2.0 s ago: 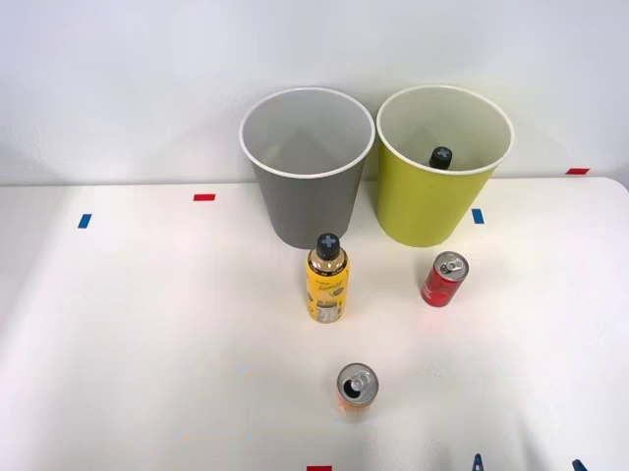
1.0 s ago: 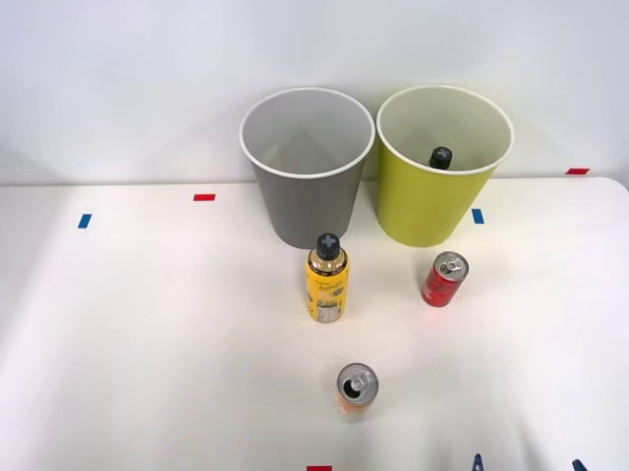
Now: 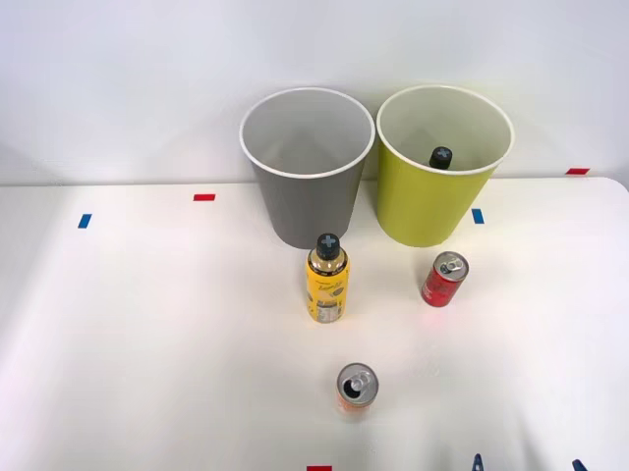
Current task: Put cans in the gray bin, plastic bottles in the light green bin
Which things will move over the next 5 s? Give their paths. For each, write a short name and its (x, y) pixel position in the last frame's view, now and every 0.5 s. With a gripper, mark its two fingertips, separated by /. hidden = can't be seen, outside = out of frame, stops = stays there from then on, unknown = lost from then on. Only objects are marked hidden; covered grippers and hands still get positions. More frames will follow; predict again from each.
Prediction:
robot's right gripper: (482, 460)/(573, 466) (482, 460)/(573, 466) (482, 460)/(573, 466) (476, 457)/(565, 463) (456, 402)/(536, 404) (440, 351)/(513, 352) (433, 317)/(502, 317) (426, 285)/(491, 285) (423, 273)/(485, 271) (415, 269)/(477, 266) (414, 267)/(475, 263)

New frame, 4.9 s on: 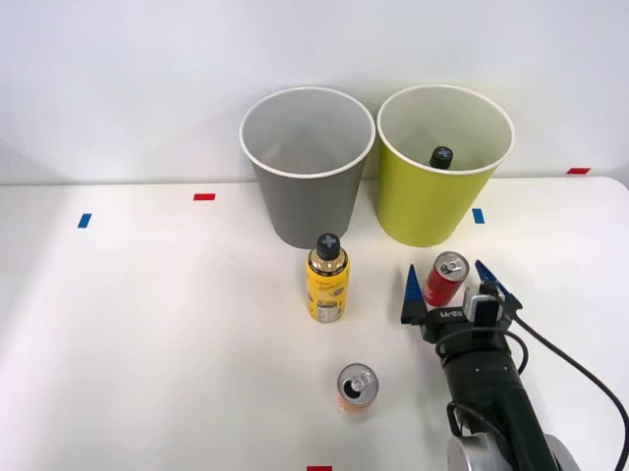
red soda can: (445, 279) (445, 279) (447, 284) (454, 290) (468, 275) (417, 203) (365, 130) (324, 73) hidden hidden hidden
robot's right gripper: (415, 268)/(475, 264) (423, 264)/(467, 262) (444, 266)/(446, 266) (451, 273)/(452, 273) (463, 251)/(464, 251) (455, 181)/(456, 181) (377, 84)/(378, 84) (298, 26)/(299, 26) (282, 27)/(289, 26) (261, 29)/(323, 22) (305, 31)/(370, 25)

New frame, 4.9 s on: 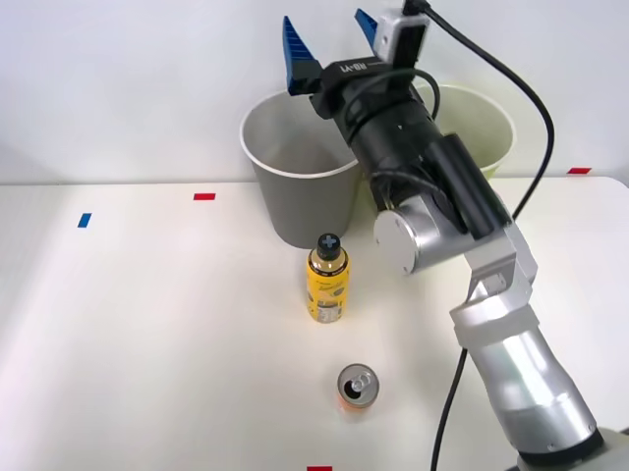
robot's right gripper: (294, 23)/(360, 16) (387, 102)/(457, 92) (486, 216)/(565, 207) (535, 274)/(619, 278) (562, 313)/outside (569, 334)/outside (529, 394)/(611, 409) (485, 427)/(569, 426) (459, 454)/(539, 447) stops

